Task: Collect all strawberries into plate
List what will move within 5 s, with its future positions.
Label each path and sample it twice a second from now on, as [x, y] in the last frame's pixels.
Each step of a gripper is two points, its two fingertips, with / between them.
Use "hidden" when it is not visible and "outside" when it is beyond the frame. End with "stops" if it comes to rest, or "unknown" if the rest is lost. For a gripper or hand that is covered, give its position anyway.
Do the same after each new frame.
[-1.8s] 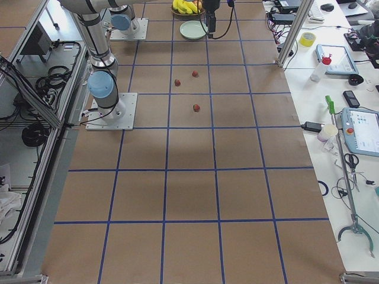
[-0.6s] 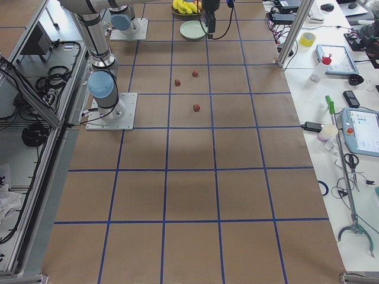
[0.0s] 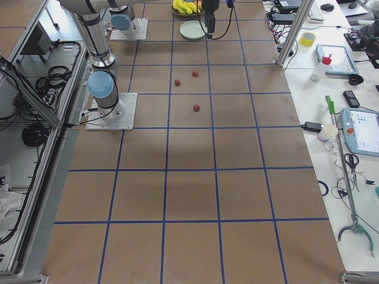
red strawberry: [195, 73] [195, 73] [195, 73] [195, 73] [195, 73] [195, 73] [195, 69] [196, 61] [197, 52] stops
robot's right gripper: [208, 28]/[210, 39] [208, 29]/[210, 40] [209, 31]/[211, 42] [212, 40]/[215, 50] [202, 57]/[206, 67] [197, 68]/[200, 77] [194, 71]/[197, 77] [197, 69]/[198, 72] [198, 51]/[198, 55] [196, 46]/[198, 54] [198, 52]/[201, 62]

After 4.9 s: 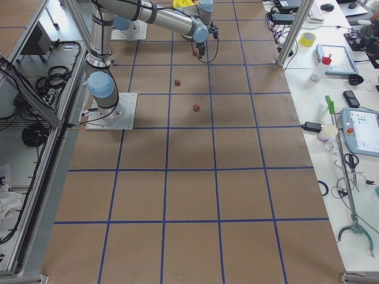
red strawberry: [177, 83] [177, 83] [177, 83] [177, 83] [184, 77] [190, 73] [193, 70] [197, 67] [197, 64] [197, 62] [197, 60]
robot's left gripper: outside outside outside [203, 13]/[205, 20] [197, 31]/[200, 39] [194, 43]/[197, 51] [194, 48]/[196, 55] [194, 52]/[195, 56] [197, 51]/[197, 53] [206, 34]/[206, 37] [202, 27]/[202, 30]
robot's right gripper: [198, 47]/[200, 57] [193, 65]/[195, 75] [182, 77]/[183, 86] [177, 81]/[178, 86] [182, 79]/[182, 82] [197, 70]/[198, 73] [199, 68]/[199, 71] [199, 65]/[199, 69] [199, 63]/[198, 67] [198, 59]/[198, 63] [197, 53]/[196, 57]

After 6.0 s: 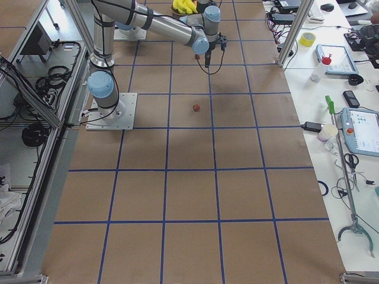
red strawberry: [197, 57] hidden hidden hidden [197, 55] [200, 44] [203, 32] hidden hidden hidden hidden
red strawberry: [196, 108] [196, 108] [196, 108] [196, 108] [196, 107] [200, 98] [203, 89] [202, 71] [201, 61] stops
robot's left gripper: [199, 23]/[199, 30] [204, 28]/[204, 35] [201, 41]/[202, 48] [198, 51]/[199, 57] [197, 56]/[197, 60] [199, 52]/[199, 55] [203, 32]/[203, 34] [196, 24]/[196, 27] [194, 22]/[195, 26] [196, 16]/[197, 24] [201, 18]/[202, 26]
robot's right gripper: [207, 55]/[206, 66] [211, 75]/[211, 86] [207, 88]/[208, 100] [201, 100]/[202, 111] [199, 105]/[199, 110] [199, 105]/[200, 108] [206, 90]/[207, 93] [206, 66]/[206, 69] [203, 56]/[203, 59] [203, 50]/[203, 58] [206, 43]/[206, 53]

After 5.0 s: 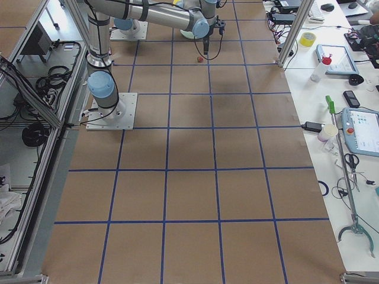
red strawberry: [200, 59] [200, 58] [200, 58] [200, 57] [200, 56] [198, 44] [197, 32] [193, 28] [188, 29] [185, 30] [184, 30]
robot's left gripper: [200, 18]/[202, 26] [204, 32]/[207, 40] [203, 47]/[207, 54] [201, 54]/[203, 60] [200, 56]/[200, 59] [203, 44]/[204, 47] [199, 28]/[199, 31] [195, 25]/[195, 29] [199, 16]/[199, 24] outside/[205, 6] outside
robot's right gripper: [206, 43]/[206, 53] [209, 32]/[208, 42] [213, 29]/[213, 40] [215, 27]/[215, 38] [214, 24]/[214, 35] [211, 22]/[212, 33] stops

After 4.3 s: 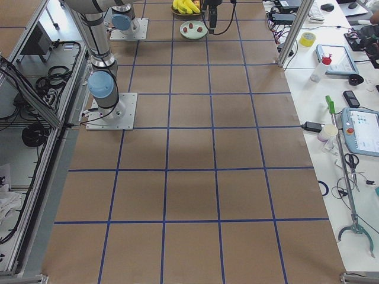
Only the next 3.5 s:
robot's left gripper: [202, 5]/[203, 13] outside outside outside stops

